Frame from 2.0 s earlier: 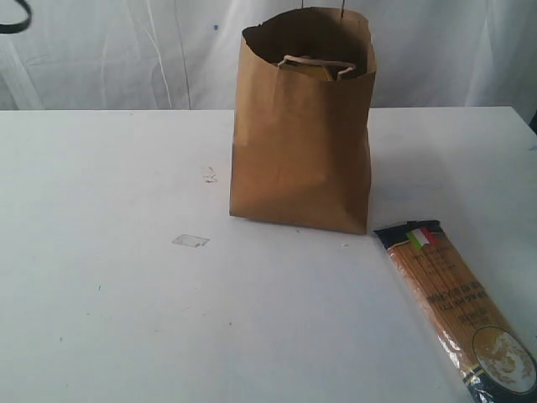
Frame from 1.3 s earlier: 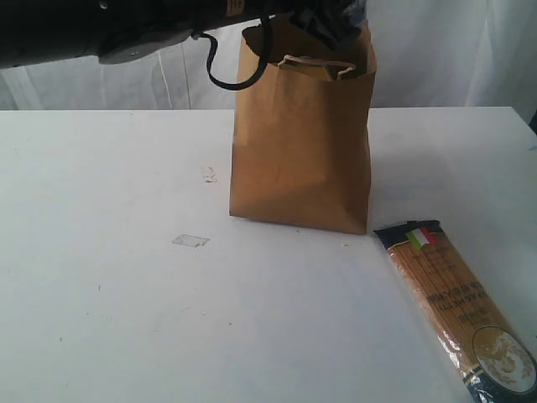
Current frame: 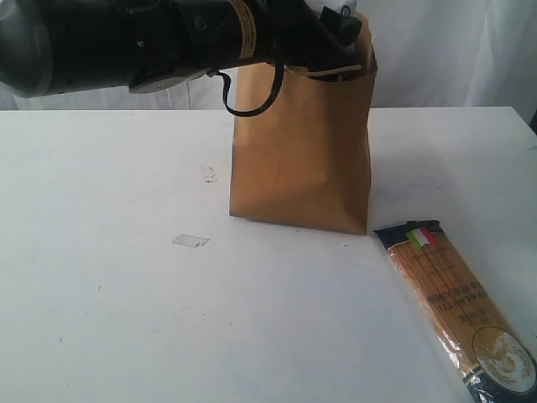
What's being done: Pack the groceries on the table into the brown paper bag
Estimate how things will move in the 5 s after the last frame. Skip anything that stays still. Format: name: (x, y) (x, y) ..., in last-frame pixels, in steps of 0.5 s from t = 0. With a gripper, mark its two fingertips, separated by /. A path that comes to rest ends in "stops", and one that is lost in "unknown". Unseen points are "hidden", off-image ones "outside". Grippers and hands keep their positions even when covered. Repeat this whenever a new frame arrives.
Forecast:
small white carton: (334, 26) (323, 80) (315, 98) (311, 106) stops
robot's left gripper: (319, 8)/(363, 21) (314, 5)/(371, 17) (317, 2)/(372, 13) outside outside outside stops

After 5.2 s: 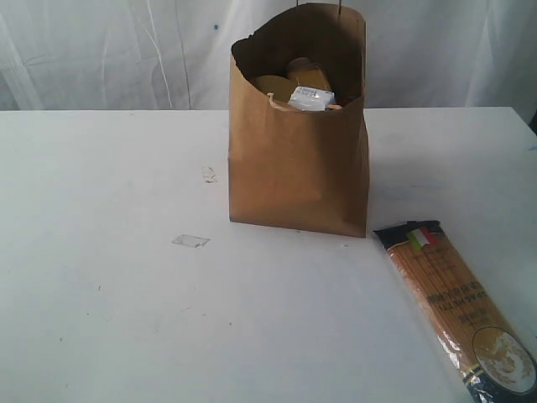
spaghetti packet: (461, 311) (461, 311) (461, 311) (461, 311) (463, 311) (468, 308) (491, 234) (524, 148) (452, 83) (379, 17) (351, 8)
robot's right gripper: outside (463, 221)/(463, 221) (416, 274)/(468, 256) (398, 269)/(462, 253) (408, 284)/(467, 274) (421, 279)/(453, 271) (439, 195)/(474, 188) outside outside outside outside

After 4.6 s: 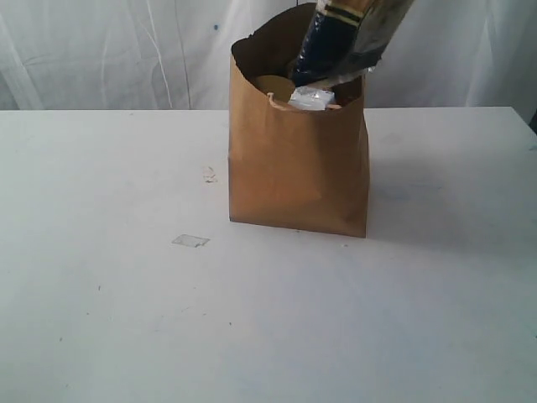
small white carton: (311, 106) (312, 105) (313, 103) (319, 92) (322, 90) (324, 95) (325, 100) (314, 104) stops
spaghetti packet: (365, 4) (348, 9) (334, 20) (334, 41) (335, 49) (330, 53) (321, 55) (297, 55) stops
robot's right gripper: outside outside outside outside outside (299, 11)/outside (300, 21)/(324, 6) (306, 21)/(341, 2) outside outside outside

